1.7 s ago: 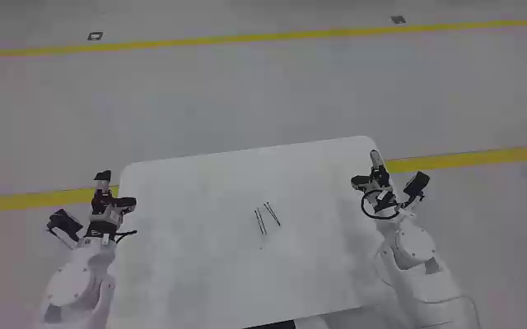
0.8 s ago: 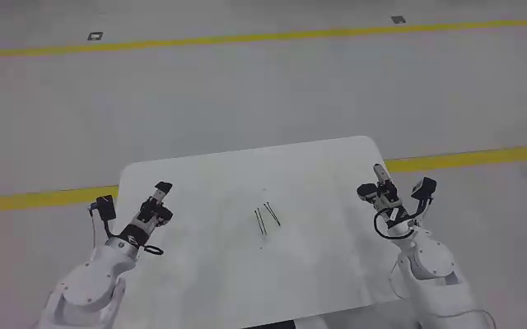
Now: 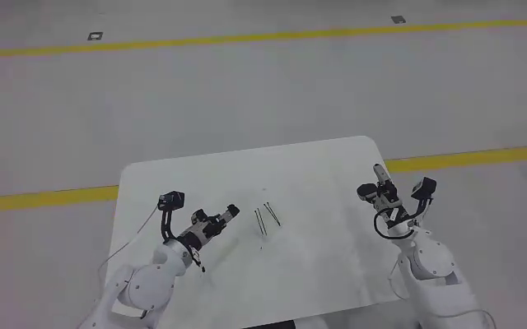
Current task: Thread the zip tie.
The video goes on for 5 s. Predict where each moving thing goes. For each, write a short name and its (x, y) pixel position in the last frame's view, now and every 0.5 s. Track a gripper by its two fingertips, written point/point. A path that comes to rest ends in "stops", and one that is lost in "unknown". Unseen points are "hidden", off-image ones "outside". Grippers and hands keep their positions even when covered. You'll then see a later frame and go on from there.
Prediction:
robot's left gripper: (209, 217)/(240, 208) (251, 221)/(292, 227) (257, 221)/(297, 226) (270, 220)/(310, 222) (268, 217)/(307, 216) (260, 219)/(300, 216) (262, 217)/(302, 214) (266, 214)/(293, 212) (265, 217)/(288, 215) (266, 217)/(284, 215) (265, 217)/(281, 216)

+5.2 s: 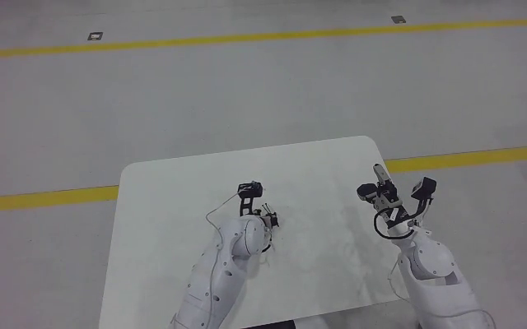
robot's left gripper: (264, 218)/(280, 217) (266, 219)/(282, 218) (271, 219)/(281, 218) (274, 218)/(279, 217) (273, 217)/(277, 216) (274, 216)/(277, 215) (271, 217)/(280, 215) (273, 216)/(277, 215) stops

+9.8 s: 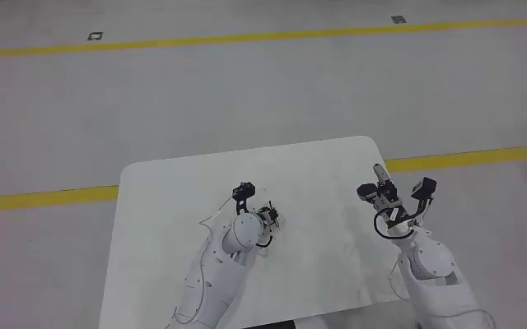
black zip tie: (274, 214) (274, 215) (273, 215) (273, 215) (273, 215) (274, 215) (277, 212) (280, 209) (284, 209) (292, 219) (298, 227)
robot's left gripper: (274, 214)/(279, 211) (276, 213)/(277, 213) (273, 214)/(276, 213) (275, 216)/(277, 215) (275, 216)/(276, 216) (276, 215)/(277, 215) (279, 211)/(279, 211) (292, 209)/(292, 209) (287, 207)/(287, 207) (299, 221)/(299, 221) (300, 223)/(300, 223)
robot's right gripper: (377, 165)/(361, 188) (377, 165)/(361, 188) (377, 165)/(361, 188) (377, 165)/(361, 188) (377, 165)/(361, 188) (377, 165)/(361, 188) (377, 165)/(361, 188) (377, 164)/(361, 188) (375, 164)/(357, 184) (357, 182)/(343, 197) (342, 193)/(329, 206)

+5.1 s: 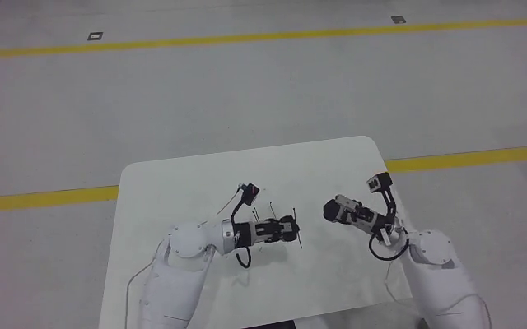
black zip tie: (298, 228) (296, 231) (296, 239) (296, 240) (296, 241) (297, 236) (299, 227) (301, 216) (298, 203) (292, 196) (288, 197)
robot's left gripper: (300, 224)/(300, 224) (299, 228)/(300, 228) (299, 236)/(300, 236) (300, 237)/(300, 237) (300, 238)/(300, 238) (300, 239)/(301, 239) (301, 237)/(302, 237) (285, 223)/(292, 209) (286, 216)/(288, 200) (284, 206)/(285, 191) (286, 203)/(289, 188)
robot's right gripper: (338, 197)/(324, 209) (325, 203)/(312, 214) (308, 204)/(303, 213) (296, 218)/(296, 219) (294, 218)/(294, 220) (293, 221)/(293, 221) (296, 216)/(296, 216) (305, 195)/(305, 195) (308, 185)/(308, 185) (303, 181)/(303, 181) (297, 183)/(296, 183)

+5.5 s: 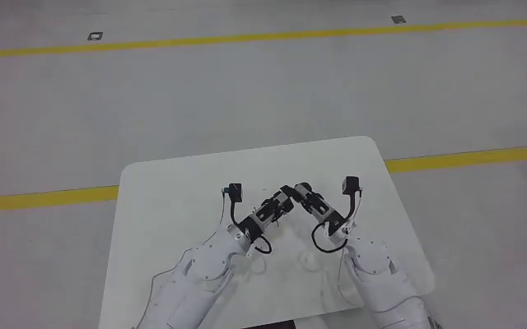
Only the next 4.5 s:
black zip tie: (286, 200) (284, 201) (283, 202) (282, 203) (274, 202) (264, 204) (229, 207) (220, 209) stops
robot's left gripper: (288, 196)/(290, 186) (289, 193)/(290, 188) (289, 193)/(290, 190) (288, 192)/(288, 192) (282, 191)/(282, 191) (277, 197)/(277, 197) (231, 193)/(231, 193) (226, 196)/(226, 196) stops
robot's right gripper: (295, 185)/(295, 186) (293, 187)/(293, 187) (293, 187)/(293, 187) (292, 188)/(292, 188) (306, 183)/(305, 190) (309, 192)/(306, 205) (309, 192)/(306, 205) (270, 214)/(282, 218) (265, 215)/(280, 216) (251, 212)/(270, 212)

